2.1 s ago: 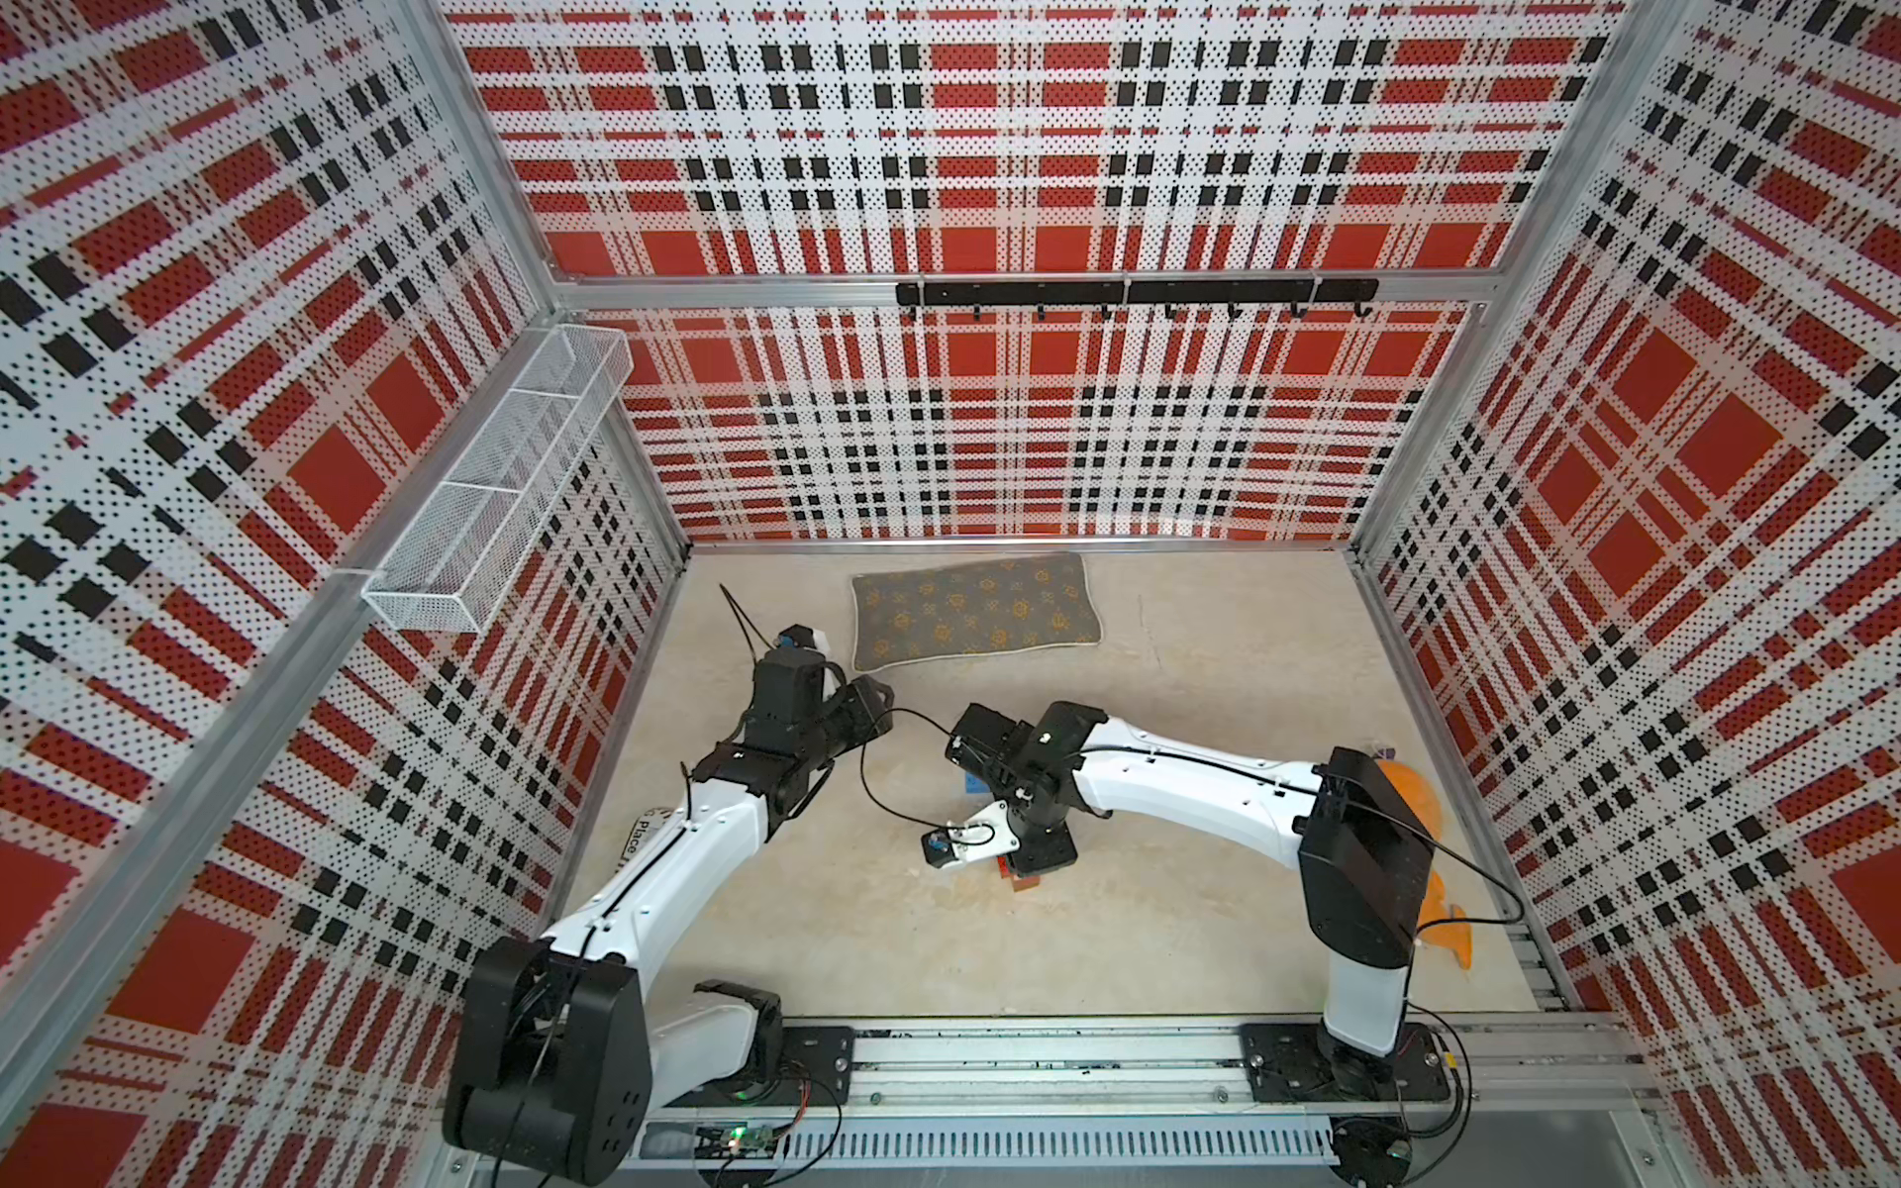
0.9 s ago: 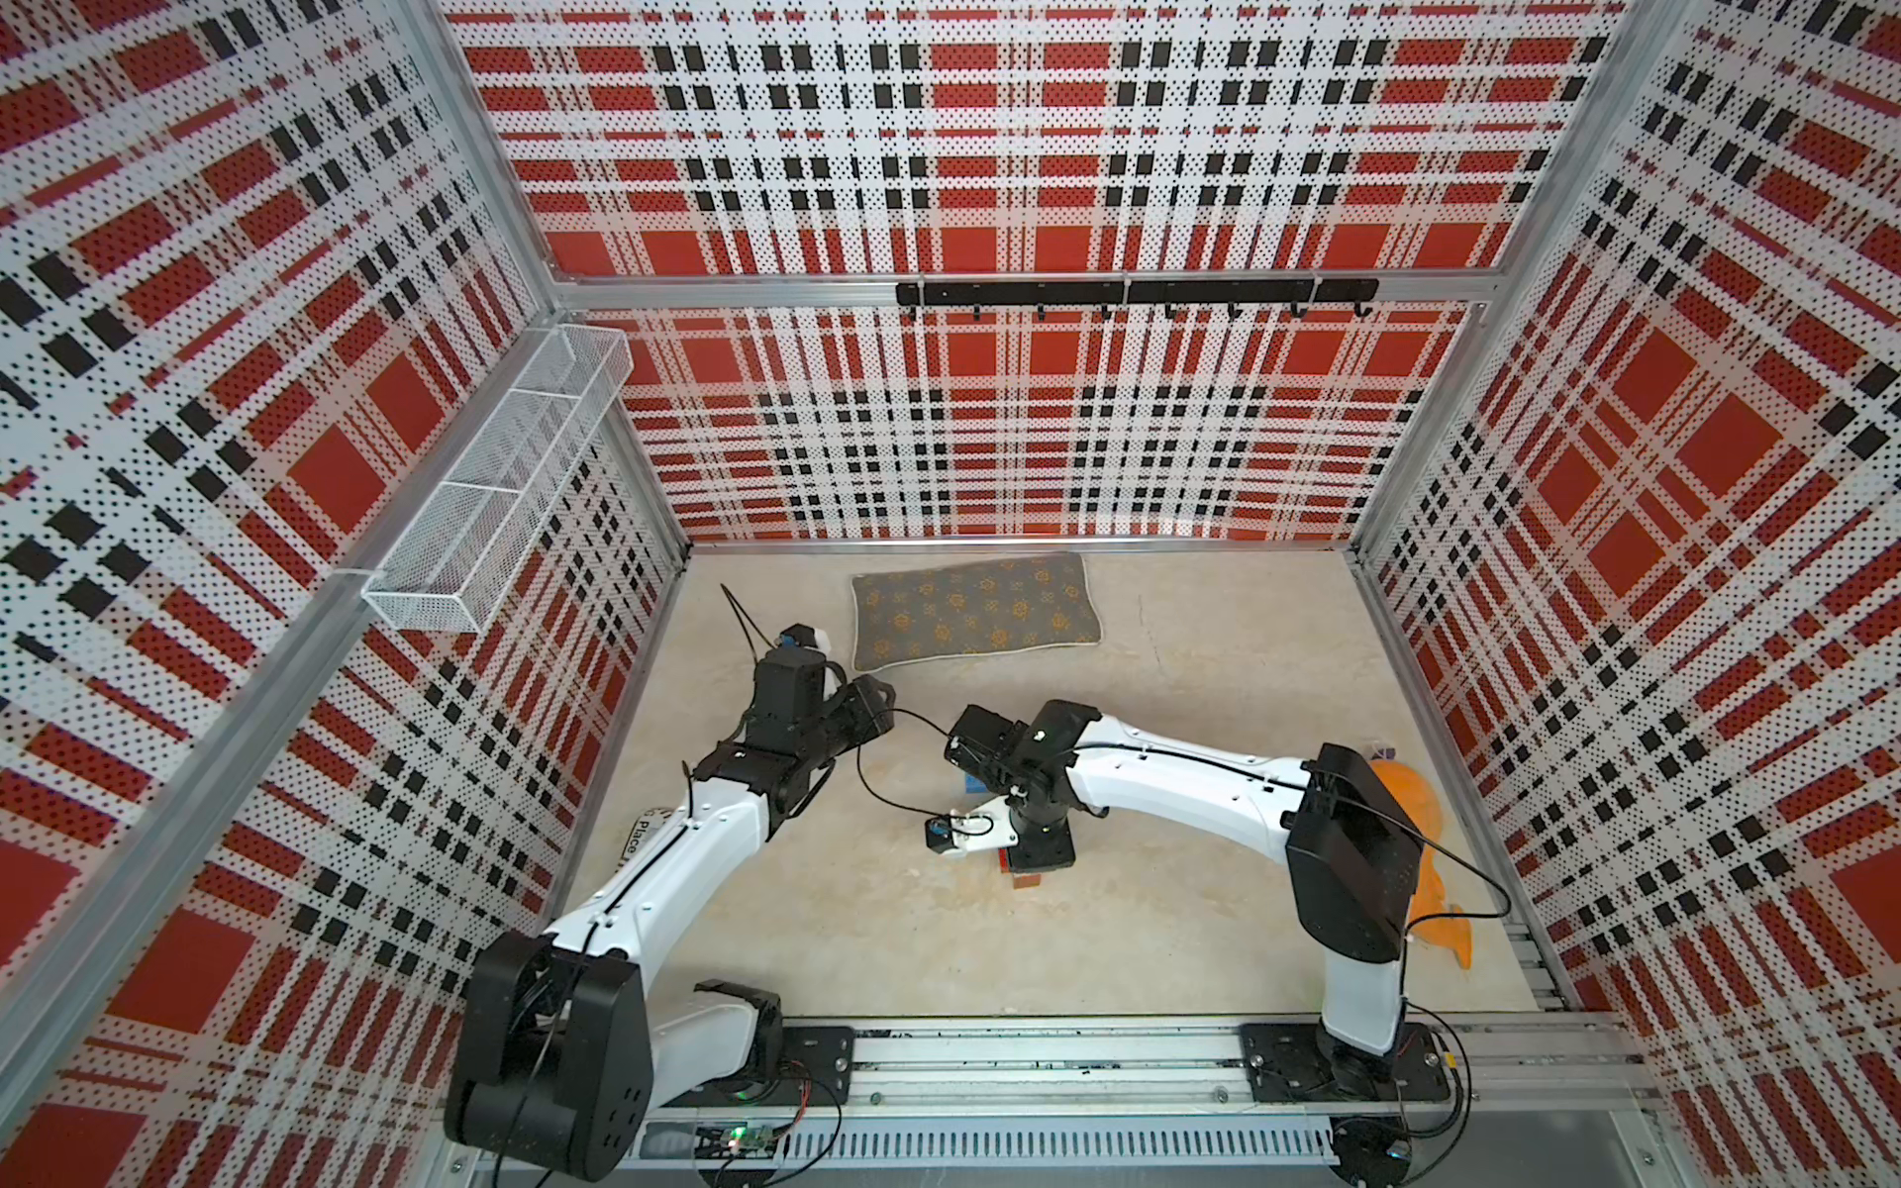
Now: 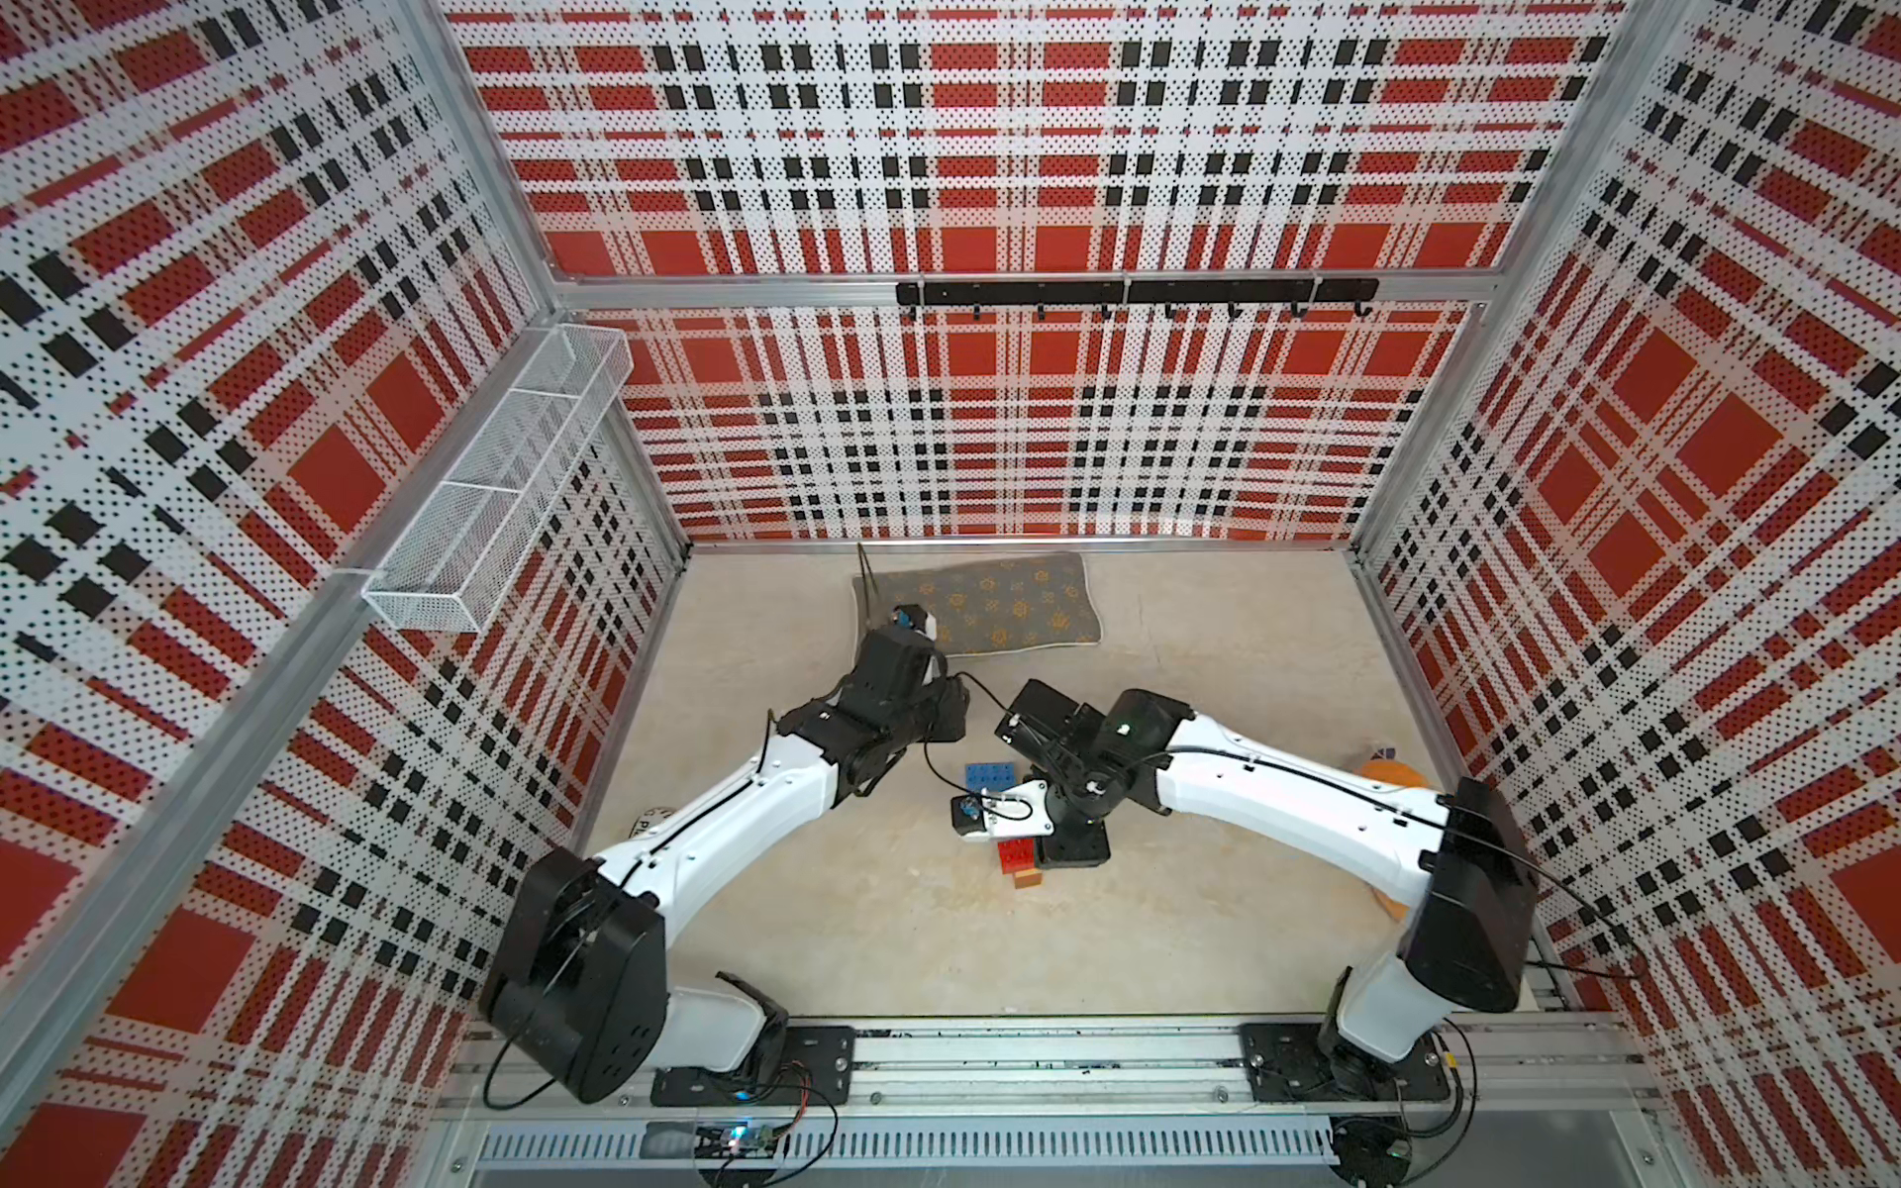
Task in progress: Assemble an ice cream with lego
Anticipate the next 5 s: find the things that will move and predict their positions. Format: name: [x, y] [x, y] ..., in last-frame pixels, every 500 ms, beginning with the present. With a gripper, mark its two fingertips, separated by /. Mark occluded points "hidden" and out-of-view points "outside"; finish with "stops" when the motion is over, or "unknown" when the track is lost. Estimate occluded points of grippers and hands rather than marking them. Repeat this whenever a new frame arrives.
robot's left gripper: [931, 699]/[967, 698] [969, 695]/[993, 711] [980, 743]/[993, 761] [984, 759]/[998, 781] stops
robot's right gripper: [1041, 867]/[1035, 823] [1094, 827]/[1099, 780] [1116, 781]/[1131, 737] stops

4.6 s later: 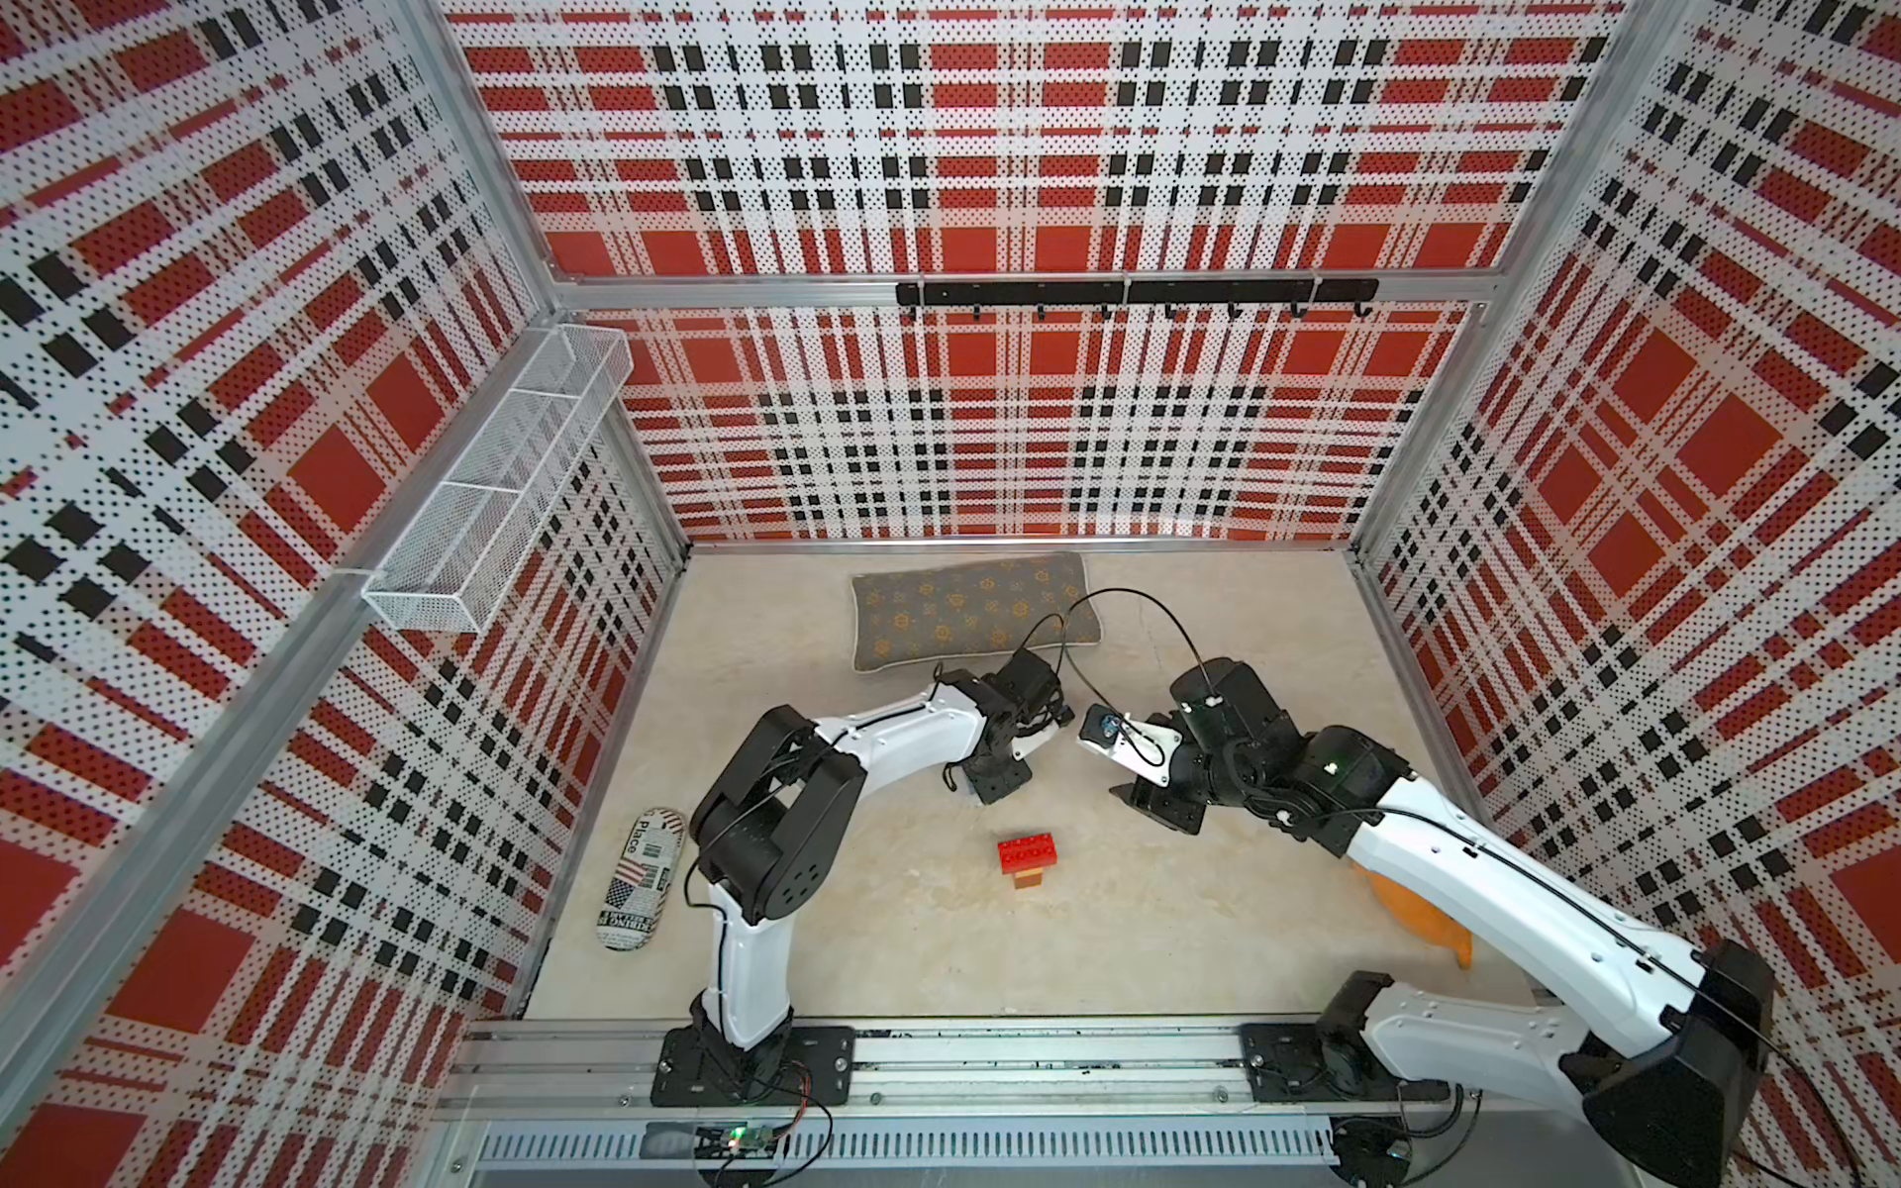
robot's left gripper: [984, 757]/[1002, 787] [983, 757]/[1002, 788] [981, 759]/[1000, 788] [984, 764]/[997, 785] [981, 747]/[993, 766] [1023, 700]/[1037, 722] [1055, 774]/[1065, 801] [1021, 812]/[1032, 838] [1025, 817]/[1035, 843] stops
robot's right gripper: [1114, 791]/[1129, 747] [1114, 791]/[1129, 747] [1114, 791]/[1129, 748] [1114, 791]/[1129, 748] [1116, 788]/[1131, 746] [1188, 727]/[1220, 696] [1246, 689]/[1287, 671] [1241, 690]/[1281, 673] [1231, 697]/[1269, 680] stops

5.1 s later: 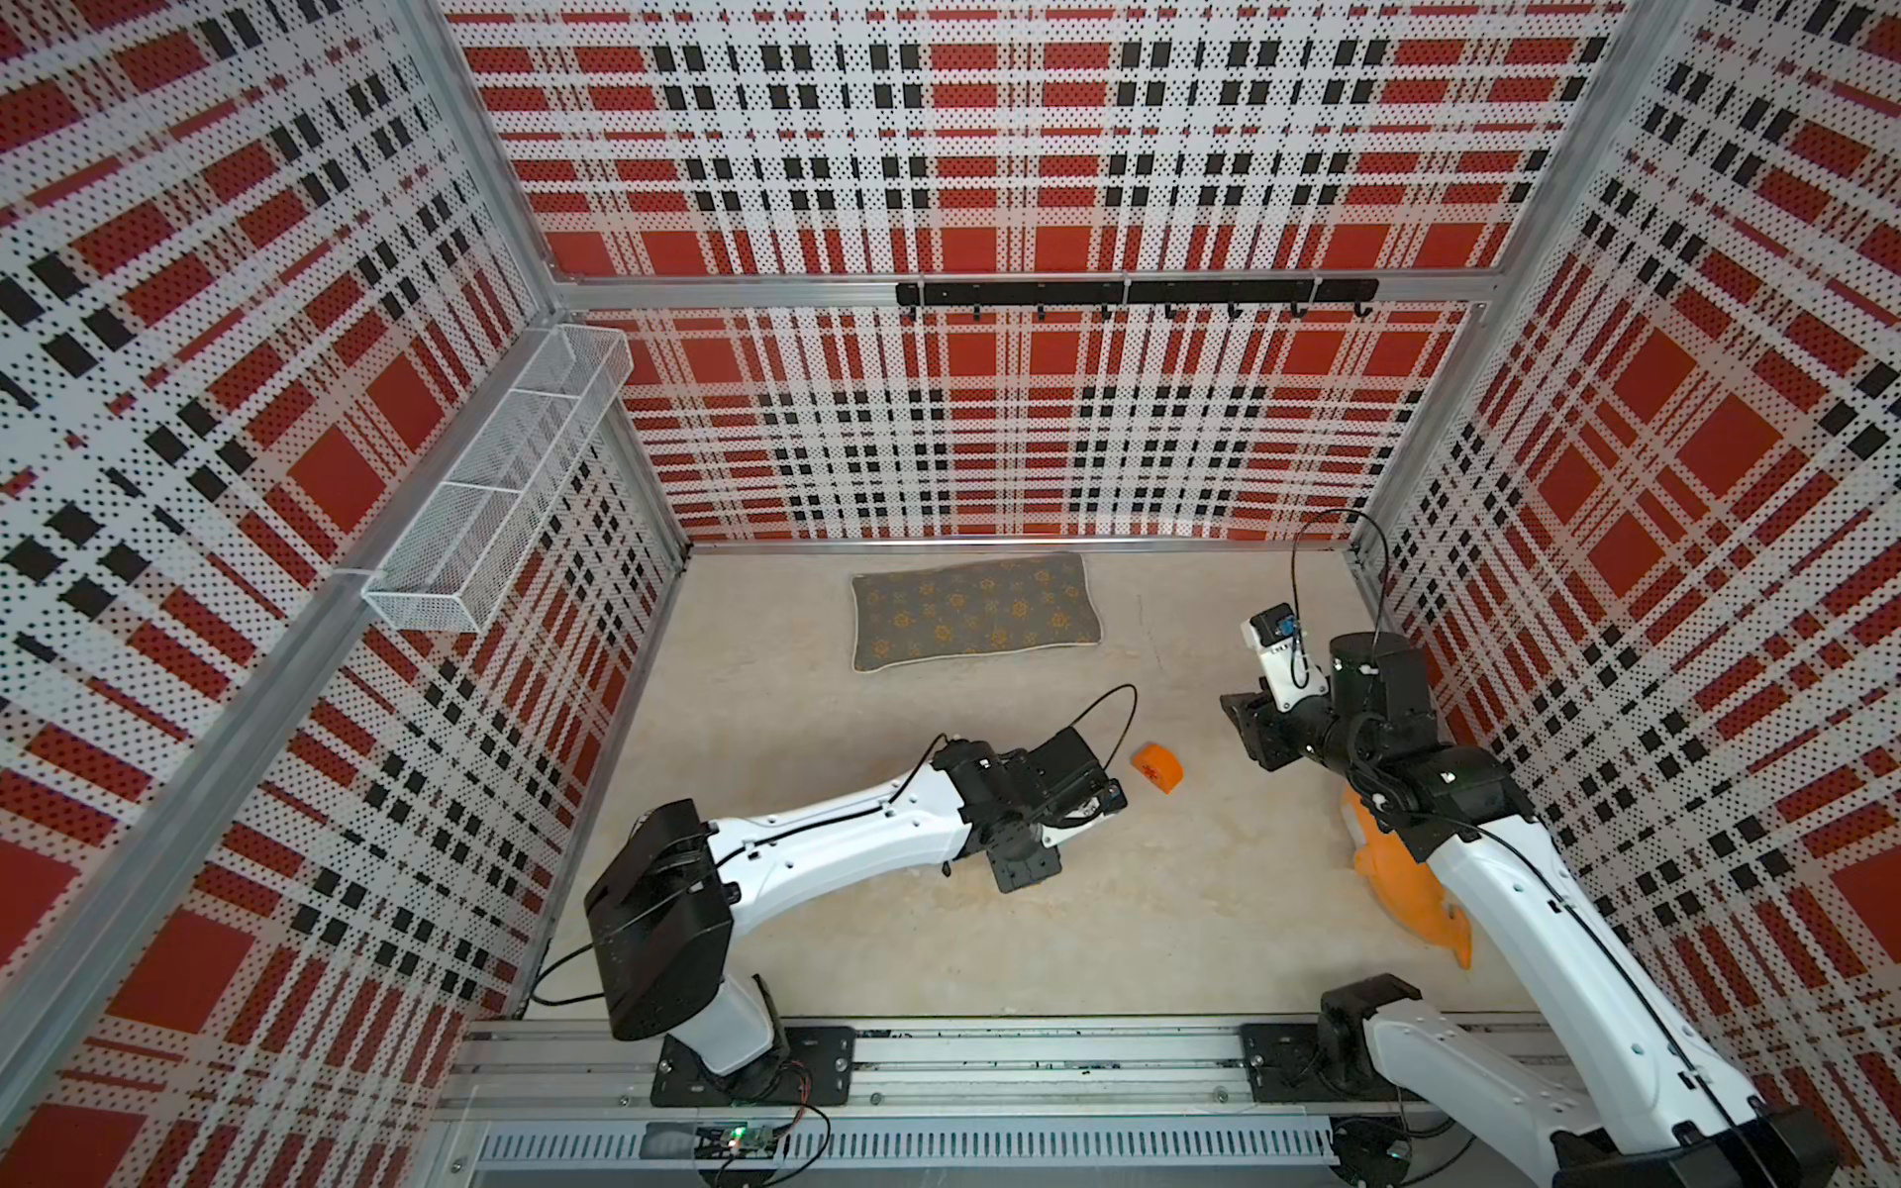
robot's left gripper: [1022, 832]/[1031, 857] [1022, 832]/[1031, 858] [1031, 808]/[1041, 834] [1013, 753]/[1027, 776] [975, 733]/[992, 753] stops
robot's right gripper: [1224, 701]/[1261, 684] [1222, 702]/[1259, 685] [1220, 703]/[1257, 686] [1160, 751]/[1189, 729] [1078, 896]/[1102, 870] [1006, 954]/[1030, 931] [976, 944]/[999, 921] [969, 931]/[993, 909] [979, 912]/[1006, 892] [987, 901]/[1014, 882] [991, 897]/[1019, 879]

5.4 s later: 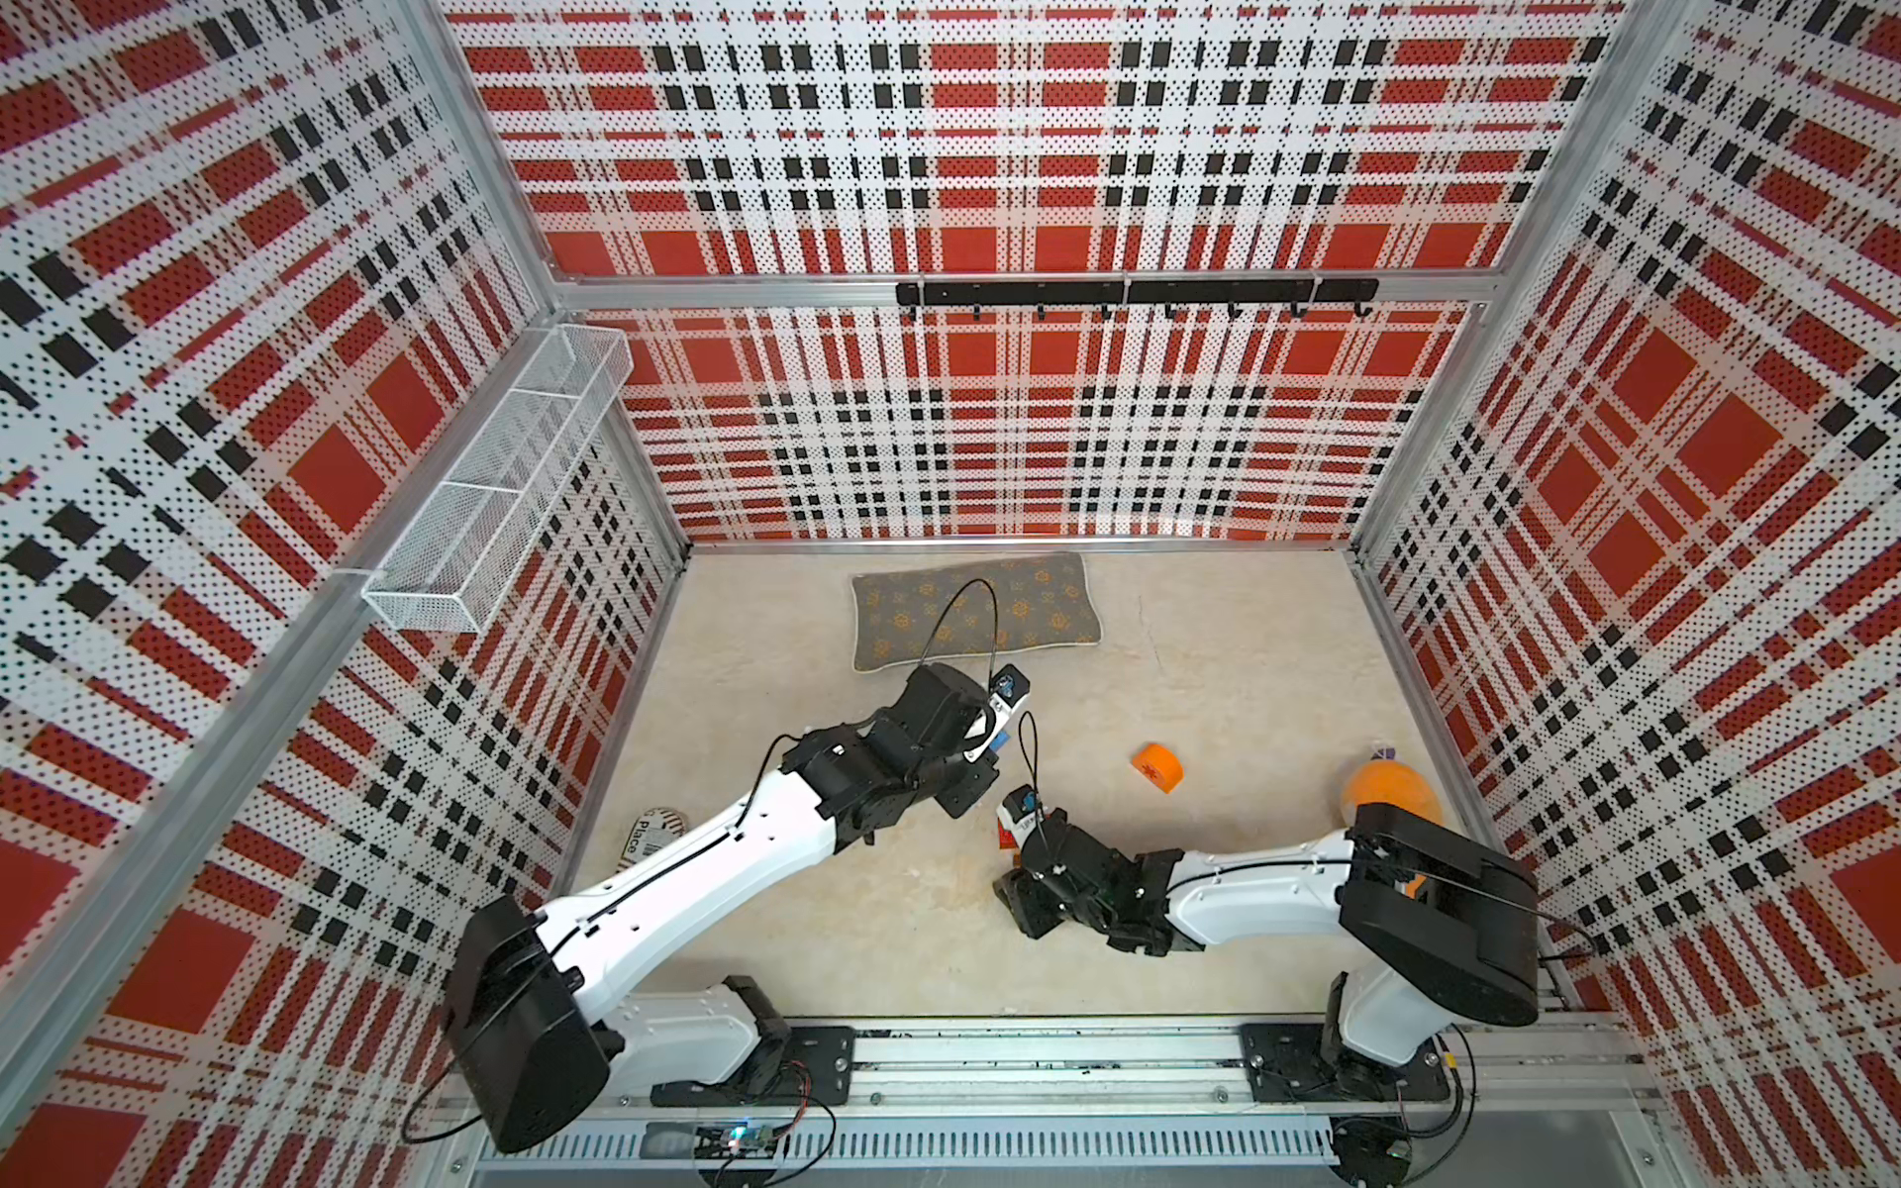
blue lego brick: [989, 745] [1003, 761] [1028, 803] hidden hidden hidden hidden hidden hidden hidden hidden
robot's left gripper: [970, 737]/[988, 756] [978, 743]/[996, 763] [1021, 783]/[1033, 807] [1031, 811]/[1040, 836] [1028, 798]/[1037, 823] [1011, 799]/[1018, 824] [1023, 804]/[1026, 830] stops
robot's right gripper: [997, 888]/[1025, 871] [1007, 886]/[1035, 869] [1062, 863]/[1091, 843] [1132, 794]/[1162, 780] [1139, 799]/[1169, 786] [1154, 791]/[1184, 778] [1157, 792]/[1188, 780] stops

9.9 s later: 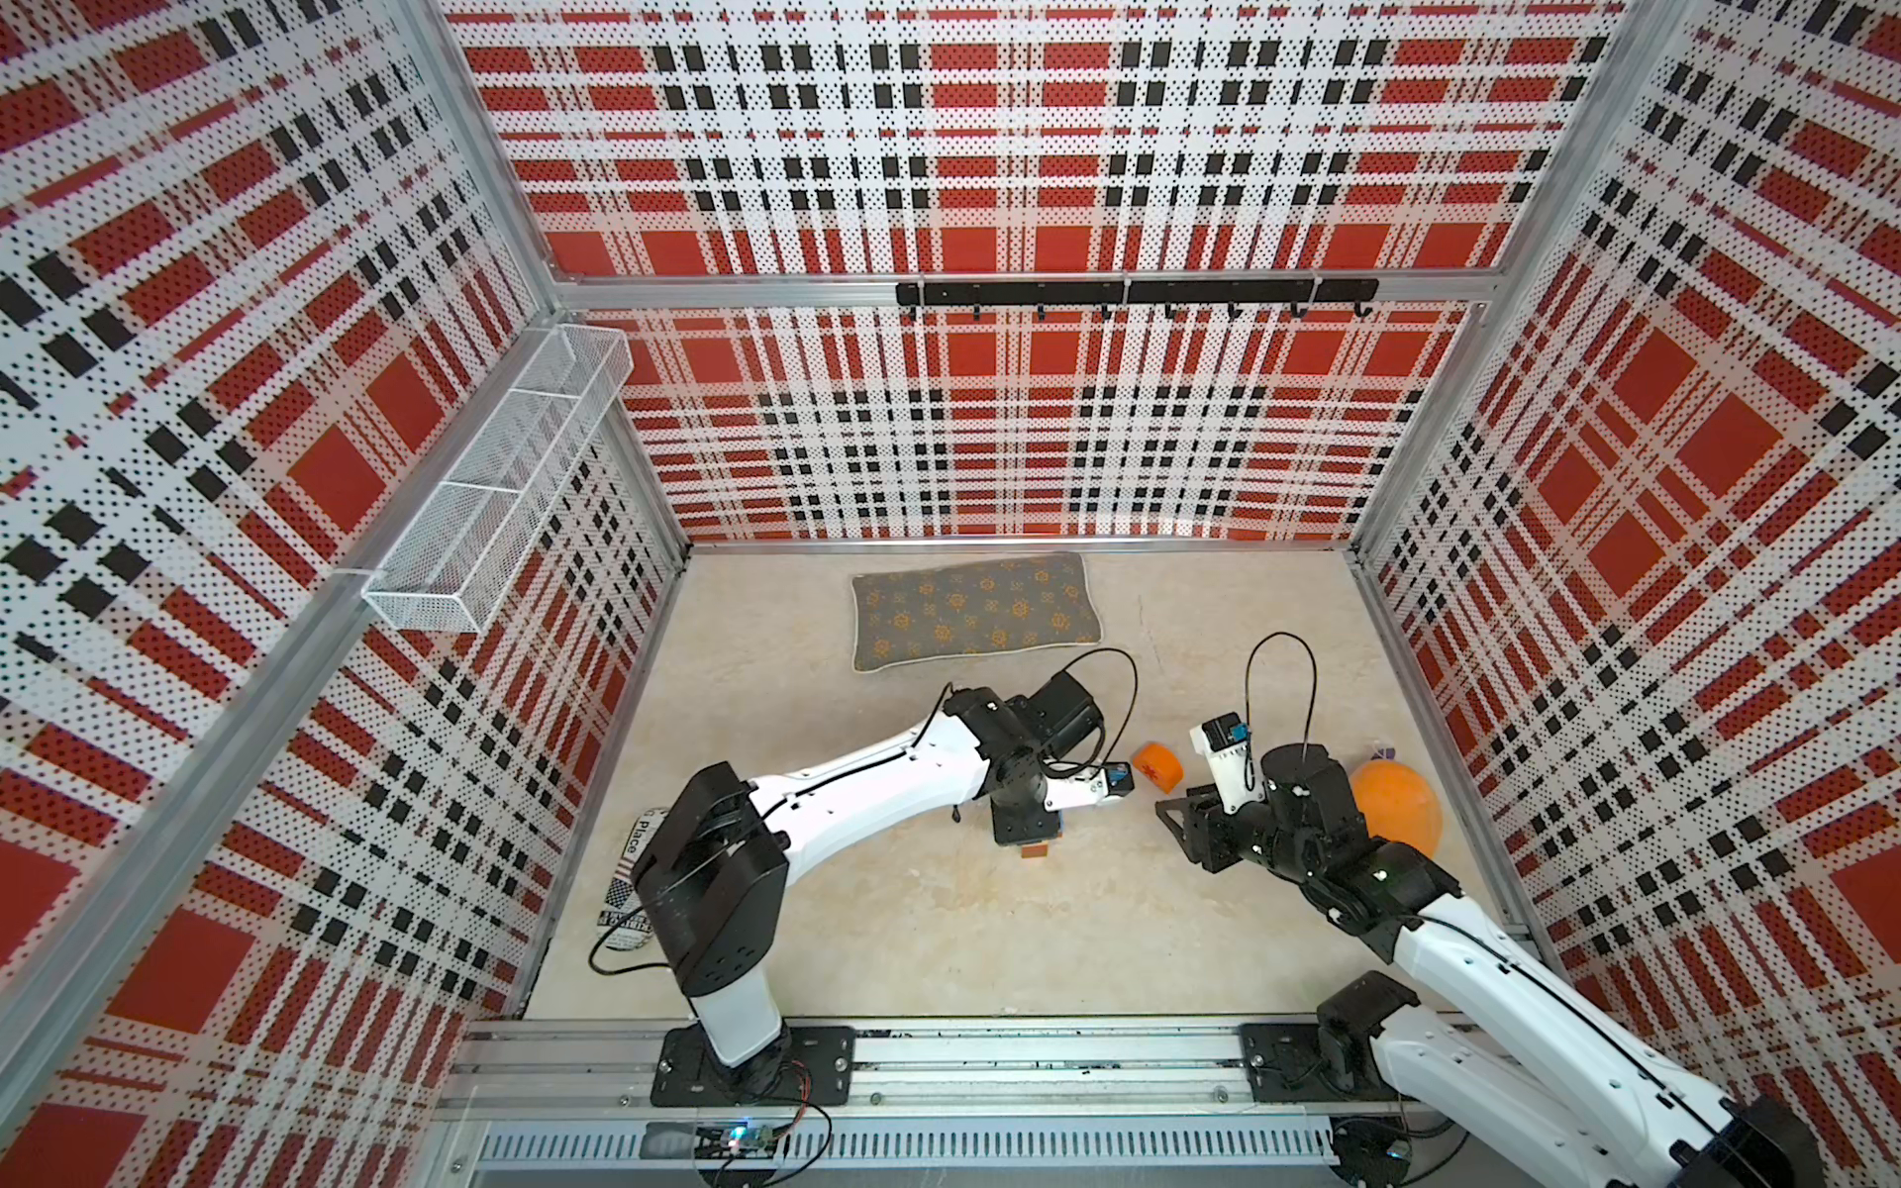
orange rounded lego brick: [1158, 766] [1158, 766] [1158, 766] [1158, 766] [1158, 766] [1158, 766] [1158, 766] [1155, 763] [1146, 757] [1090, 728] [1043, 804]
robot's left gripper: [1034, 804]/[1037, 831] [1032, 797]/[1038, 838] [1029, 778]/[1040, 858] [972, 697]/[1012, 770] [838, 662]/[909, 691] [823, 647]/[894, 667] [825, 646]/[895, 666] [826, 647]/[896, 667] [829, 647]/[898, 668] [804, 645]/[875, 656] [786, 642]/[858, 650]
robot's right gripper: [1158, 809]/[1188, 796] [1158, 809]/[1188, 796] [1158, 808]/[1188, 796] [1141, 739]/[1175, 724] [1148, 774]/[1177, 751] [1162, 792]/[1187, 766] [1159, 778]/[1183, 755] [1155, 775]/[1172, 759] [1149, 770]/[1164, 755] [1093, 744]/[1095, 717] [1064, 819]/[1056, 790]

